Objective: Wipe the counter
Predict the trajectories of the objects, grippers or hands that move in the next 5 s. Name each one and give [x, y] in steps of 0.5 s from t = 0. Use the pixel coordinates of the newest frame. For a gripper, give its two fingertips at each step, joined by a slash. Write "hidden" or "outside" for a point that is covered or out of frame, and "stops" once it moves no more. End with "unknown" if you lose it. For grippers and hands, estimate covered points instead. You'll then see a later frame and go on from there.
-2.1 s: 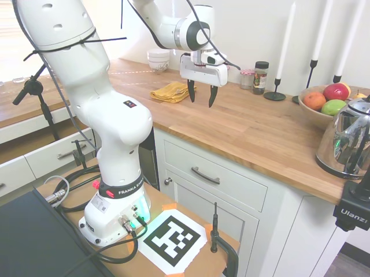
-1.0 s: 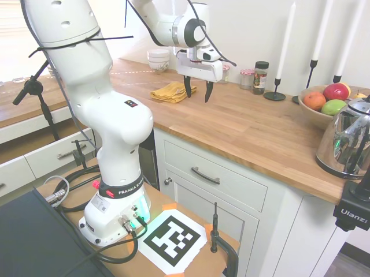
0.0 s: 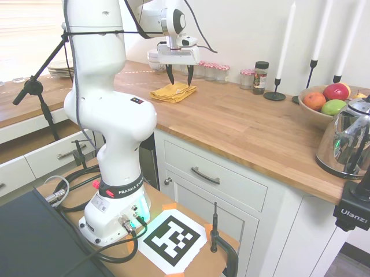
yellow cloth: [173, 92] [173, 92] [173, 92] [173, 92] [173, 92] [173, 92] [177, 93] [179, 93] [181, 93] [191, 95] [209, 99]
gripper: [189, 82]/[175, 81] [182, 81]/[168, 81] [179, 81]/[165, 81] [180, 82]/[167, 81] [182, 87]/[169, 86] [182, 87]/[169, 87] [184, 88]/[174, 87] [183, 88]/[178, 88] [182, 88]/[181, 88] [193, 89]/[193, 89] [212, 94]/[211, 94]

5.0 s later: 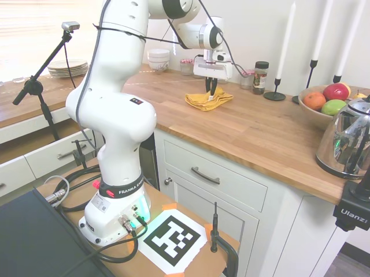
yellow cloth: [209, 99] [228, 106] [238, 110] [242, 112] [247, 114] [235, 110] [213, 103] [197, 99] [183, 96] [178, 95] [175, 94]
gripper: [212, 94]/[211, 94] [232, 100]/[231, 100] [247, 106]/[247, 106] [258, 111]/[257, 111] [258, 111]/[258, 111] [236, 103]/[235, 103] [214, 97]/[214, 97] [199, 94]/[199, 94] [185, 91]/[185, 91] [177, 89]/[176, 89] [176, 88]/[176, 88]

